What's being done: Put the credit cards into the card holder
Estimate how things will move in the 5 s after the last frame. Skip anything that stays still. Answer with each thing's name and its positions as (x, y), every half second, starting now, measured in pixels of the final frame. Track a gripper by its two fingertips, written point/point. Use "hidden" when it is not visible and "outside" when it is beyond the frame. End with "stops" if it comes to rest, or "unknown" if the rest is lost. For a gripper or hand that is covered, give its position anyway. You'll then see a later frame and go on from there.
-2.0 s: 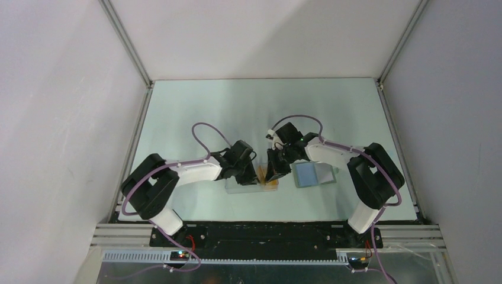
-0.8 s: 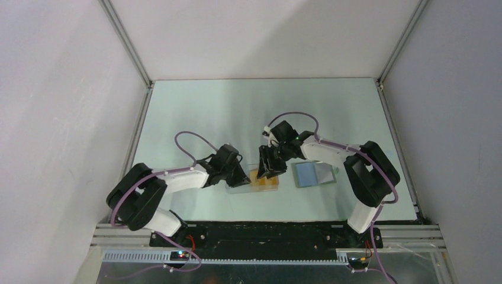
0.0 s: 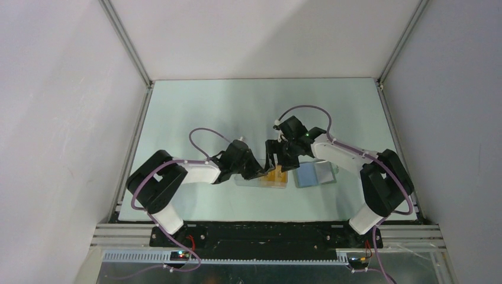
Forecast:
robot's left gripper: (267, 173)/(267, 173) (256, 179)/(262, 176) (250, 182)/(255, 180) (254, 180)/(256, 178) (256, 177)/(258, 176) (259, 176)/(260, 176) (260, 177)/(260, 177) (262, 176)/(262, 176) (264, 176)/(264, 176) (264, 176)/(264, 176) (272, 175)/(272, 175)
robot's right gripper: (266, 171)/(281, 170) (267, 174)/(281, 173) (259, 178)/(272, 177) (257, 178)/(270, 177) (253, 173)/(264, 175) (260, 174)/(273, 175) (269, 173)/(280, 173) (270, 173)/(278, 173) (268, 171)/(275, 172) stops

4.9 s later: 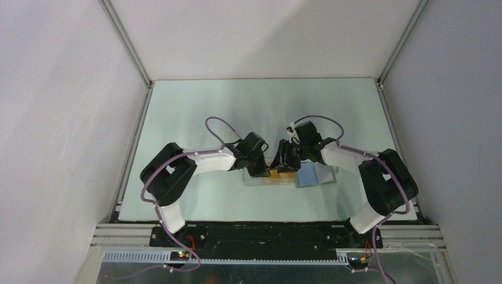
clear plastic card tray: (269, 171) (272, 171) (275, 171) (282, 169) (287, 168) stops
green card holder with blue sleeves: (315, 174) (318, 174) (321, 174) (328, 172) (334, 171) stops
orange credit card: (271, 171) (273, 171) (275, 171) (282, 169) (287, 168) stops
robot's left gripper: (270, 176)/(270, 176) (277, 175)/(277, 175) (258, 175)/(265, 173) (265, 175)/(265, 175) (275, 172)/(275, 172) (266, 172)/(273, 169) (248, 175)/(256, 172) (251, 177)/(259, 175) (253, 177)/(259, 175) stops
robot's right gripper: (270, 168)/(277, 171) (275, 162)/(282, 164) (281, 171)/(288, 171) (281, 174)/(287, 174) (280, 174)/(285, 175) (279, 173)/(288, 174) (277, 173)/(285, 174) (266, 169)/(273, 170) (261, 169)/(268, 170) (270, 170)/(277, 171) (268, 171)/(276, 171)

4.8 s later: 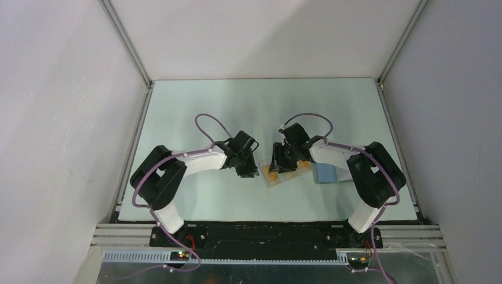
clear plastic card tray: (286, 167) (286, 167) (289, 166) (288, 166) (281, 168) (268, 170) stops
orange credit card: (287, 167) (287, 167) (289, 166) (288, 166) (281, 168) (270, 170) stops
robot's left gripper: (254, 175)/(258, 174) (257, 176)/(259, 175) (259, 175)/(262, 174) (255, 164)/(263, 161) (270, 166)/(280, 163) (262, 175)/(272, 171) (258, 176)/(269, 173) (264, 175)/(272, 171) (273, 168)/(277, 166) (268, 173)/(274, 171) (271, 173)/(275, 172)
robot's right gripper: (270, 171)/(278, 171) (266, 170)/(274, 171) (264, 172)/(271, 174) (287, 151)/(299, 153) (299, 161)/(309, 163) (289, 173)/(292, 173) (289, 173)/(291, 173) (289, 173)/(291, 173) (288, 174)/(290, 174) (288, 174)/(290, 174) (282, 170)/(293, 171)

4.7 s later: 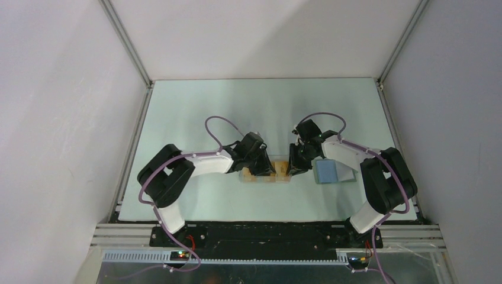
orange credit card: (267, 170) (268, 170) (269, 170) (269, 170) (272, 168) (277, 165) (273, 159) (272, 151) (277, 149) (292, 147) (328, 152)
robot's left gripper: (271, 174)/(275, 172) (273, 173)/(276, 172) (276, 172)/(276, 172) (276, 172)/(276, 172) (279, 169)/(279, 169) (282, 171)/(283, 171) (272, 158)/(272, 158) (272, 155)/(272, 155) (276, 151)/(276, 151) (274, 151)/(281, 149) (303, 152)/(315, 149)
robot's right gripper: (287, 174)/(290, 174) (287, 165)/(294, 167) (290, 169)/(291, 169) (290, 169)/(290, 169) (290, 169)/(290, 169) (289, 169)/(290, 170) (287, 156)/(298, 159) (284, 150)/(287, 152) (280, 150)/(281, 151) (288, 146)/(288, 146) (333, 155)/(333, 155)

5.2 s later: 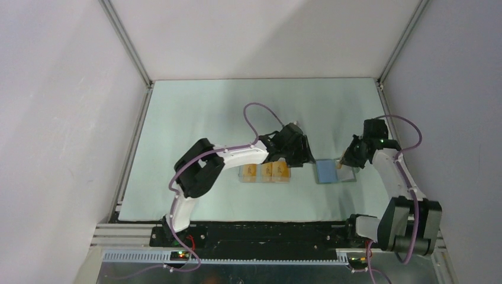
clear plastic card tray: (265, 169) (253, 169) (244, 171) (238, 172) stops
green card holder with blue sleeves: (335, 170) (333, 170) (310, 172) (304, 174) stops
orange credit card: (342, 161) (336, 163) (316, 167) (310, 171) (307, 172) (305, 170) (303, 169) (303, 174) stops
robot's left gripper: (303, 164)/(314, 161) (296, 173)/(307, 170) (288, 174)/(299, 171) (280, 182)/(284, 181) (275, 178)/(279, 177) (278, 177)/(278, 177) stops
robot's right gripper: (342, 162)/(342, 162) (340, 166)/(340, 166) (314, 169)/(314, 169) (306, 174)/(306, 174) (308, 171)/(308, 171) (306, 170)/(306, 170) (302, 170)/(302, 170) (301, 177)/(301, 177) (301, 178)/(301, 178) (297, 177)/(297, 177) (293, 178)/(299, 180)

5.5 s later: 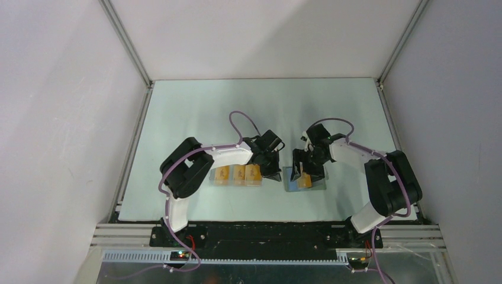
robot's left gripper: (280, 179)/(280, 179) (281, 179)/(281, 179) (281, 180)/(281, 180) (271, 169)/(284, 166) (238, 170)/(248, 166) (241, 171)/(250, 168) (285, 171)/(292, 170) (289, 176)/(296, 175) (287, 176)/(293, 174) (291, 176)/(293, 176) (300, 172)/(304, 171)
robot's right gripper: (292, 180)/(306, 182) (293, 181)/(309, 181) (283, 185)/(299, 184) (285, 174)/(303, 173) (284, 171)/(301, 171) (292, 174)/(302, 174) (310, 182)/(310, 182) (308, 182)/(308, 182) stops

